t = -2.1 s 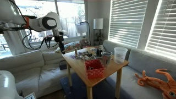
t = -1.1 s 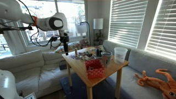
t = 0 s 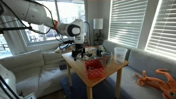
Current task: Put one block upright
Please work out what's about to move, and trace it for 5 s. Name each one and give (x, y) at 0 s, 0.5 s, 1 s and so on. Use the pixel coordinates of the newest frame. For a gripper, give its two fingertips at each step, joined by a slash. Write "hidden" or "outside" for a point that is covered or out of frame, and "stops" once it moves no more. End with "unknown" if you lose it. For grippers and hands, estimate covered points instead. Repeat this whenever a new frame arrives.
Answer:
gripper: (76, 61)/(82, 58) (78, 61)/(86, 58) (81, 63)/(87, 60) (84, 63)/(90, 60) (85, 62)/(91, 59) (86, 62)/(92, 59) (85, 61)/(92, 59) (84, 62)/(90, 60) (85, 62)/(91, 59) (85, 62)/(91, 59) (87, 62)/(90, 61)

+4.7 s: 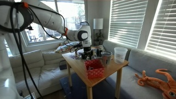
wooden block: (86, 58) (86, 58) (84, 58) (78, 57) (76, 56) (74, 54) (72, 50) (71, 47) (70, 46) (68, 43) (68, 42)
gripper: (86, 62)/(91, 60) (88, 62)/(89, 61) (85, 62)/(87, 61) (78, 60)/(81, 61) (76, 58)/(79, 58) (75, 57)/(78, 57) (73, 51)/(75, 51) (71, 46)/(73, 45) (72, 46)/(74, 46) (70, 41)/(71, 41) (70, 39)/(71, 38)

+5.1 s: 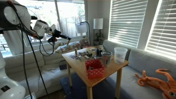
wooden block: (68, 42) (69, 43) (69, 44) (69, 45) (69, 47) (69, 48) (69, 48) (69, 48) (69, 48) (70, 49) (72, 50)
gripper: (70, 39)/(71, 39) (71, 39)/(71, 39) (70, 40)/(70, 40) (69, 41)/(69, 41) (69, 44)/(69, 44) (69, 44)/(69, 44) (69, 44)/(69, 44) (69, 44)/(69, 44) (69, 45)/(68, 44) (71, 46)/(70, 45) (72, 47)/(71, 46)

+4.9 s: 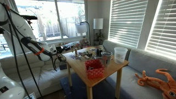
wooden block: (72, 50) (72, 51) (72, 52) (72, 52) (73, 53) stops
gripper: (72, 46)/(71, 46) (72, 48)/(71, 47) (72, 49)/(71, 48) (73, 49)/(72, 49) (73, 50)/(71, 49) (73, 50)/(72, 49) (73, 50)/(72, 49) (73, 50)/(72, 50) (74, 51)/(70, 50) (73, 52)/(70, 51) (72, 53)/(69, 50)

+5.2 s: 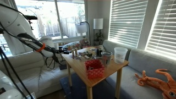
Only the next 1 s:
gripper: (71, 52)/(67, 49) (69, 50)/(66, 44) (70, 54)/(70, 47)

